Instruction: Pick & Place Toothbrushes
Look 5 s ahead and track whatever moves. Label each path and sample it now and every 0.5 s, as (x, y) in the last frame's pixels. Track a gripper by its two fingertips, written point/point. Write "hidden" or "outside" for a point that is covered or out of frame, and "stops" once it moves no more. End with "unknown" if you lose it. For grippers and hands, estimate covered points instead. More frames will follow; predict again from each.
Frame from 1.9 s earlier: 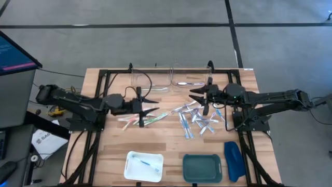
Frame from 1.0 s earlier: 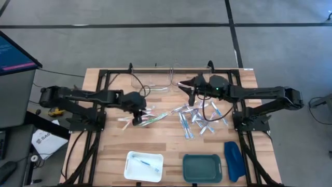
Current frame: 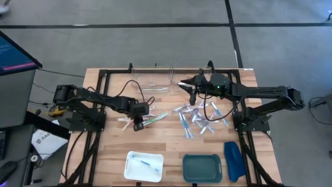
pink toothbrush: (134, 118) (134, 120) (137, 116) (150, 111) (151, 109) (152, 109) (152, 110) (153, 110) (155, 109) stops
robot's left gripper: (141, 117)/(142, 120) (141, 120)/(141, 120) (143, 115)/(143, 115) (154, 110)/(154, 110) (154, 107)/(154, 107) (155, 107)/(155, 107) (154, 109)/(154, 109) (155, 109)/(155, 109) (158, 107)/(158, 107) stops
robot's right gripper: (179, 85)/(180, 81) (179, 86)/(180, 82) (179, 87)/(181, 83) (179, 95)/(181, 91) (178, 106)/(178, 103) (173, 111)/(174, 101) (170, 116)/(170, 104) (160, 119)/(160, 106) (158, 116)/(159, 104) (158, 113)/(159, 102) (159, 109)/(159, 105)

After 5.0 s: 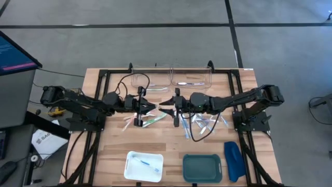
pink toothbrush: (157, 108) (159, 107) (170, 107) (182, 117) (193, 141) (199, 158) (199, 168) (199, 165) (199, 166) stops
robot's left gripper: (158, 107)/(158, 107) (158, 105)/(158, 107) (157, 102)/(157, 109) (156, 101)/(156, 108) (151, 100)/(151, 106) (152, 100)/(151, 106) (152, 103)/(151, 109) (150, 114)/(148, 120) (147, 117)/(145, 123) stops
robot's right gripper: (159, 109)/(159, 105) (159, 108)/(159, 107) (167, 105)/(167, 105) (184, 118)/(184, 118) (191, 145)/(191, 145) (199, 160)/(199, 159) (201, 171)/(202, 170) (204, 163)/(204, 163) (203, 167)/(204, 167) (204, 170)/(204, 169) (204, 171)/(205, 170)

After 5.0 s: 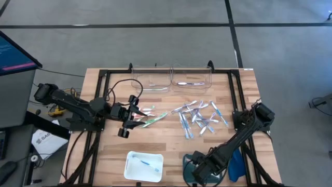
robot's left gripper: (147, 117)/(145, 123) (147, 117)/(145, 123) (147, 117)/(146, 123) (147, 117)/(146, 123) (148, 117)/(146, 124) (148, 117)/(146, 124) (149, 112)/(148, 118) (152, 105)/(152, 111) (167, 98)/(167, 103) (174, 100)/(174, 105) (173, 111)/(174, 115)
robot's right gripper: (204, 171)/(205, 170) (204, 172)/(205, 169) (202, 172)/(205, 167) (198, 167)/(199, 162) (189, 147)/(190, 143) (180, 111)/(183, 107) (163, 117)/(165, 113) (164, 122)/(164, 117) (180, 113)/(180, 108) (184, 96)/(185, 92) (190, 89)/(191, 85)

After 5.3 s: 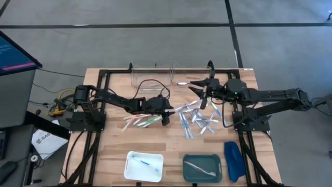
robot's left gripper: (173, 109)/(175, 113) (175, 108)/(176, 112) (178, 109)/(180, 113) (175, 109)/(177, 113) (174, 109)/(176, 113) (173, 109)/(175, 113) (171, 107)/(172, 111) (158, 118)/(159, 123) (147, 119)/(148, 124) (148, 118)/(149, 122) (148, 121)/(148, 121)
robot's right gripper: (188, 87)/(190, 83) (188, 92)/(189, 88) stops

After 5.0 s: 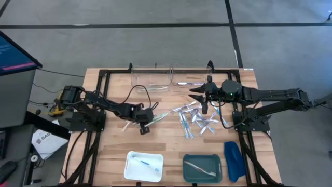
green toothbrush: (153, 119) (153, 121) (153, 104) (153, 87) (152, 74) (151, 76) (150, 82) stops
robot's left gripper: (148, 121)/(148, 121) (150, 121)/(150, 121) (156, 99)/(156, 99) (147, 70)/(147, 70) (150, 75)/(150, 75) (148, 76)/(148, 77) (146, 72)/(147, 75) (153, 71)/(155, 76) (151, 98)/(152, 102) (156, 117)/(156, 121) (155, 115)/(156, 119)

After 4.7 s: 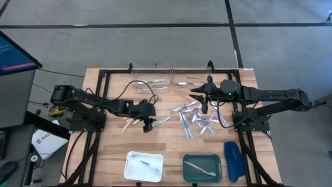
robot's left gripper: (155, 116)/(156, 120) (156, 113)/(157, 117) (141, 108)/(143, 112) (134, 109)/(136, 113) (134, 110)/(136, 113) (134, 111)/(137, 114) (135, 109)/(137, 113) (136, 110)/(138, 113) (136, 111)/(138, 115) stops
robot's right gripper: (189, 95)/(190, 91) (189, 95)/(190, 91) (189, 95)/(190, 91) (189, 96)/(190, 92) (190, 96)/(191, 92) (190, 96)/(191, 92) (190, 95)/(191, 91) (190, 87)/(192, 83) stops

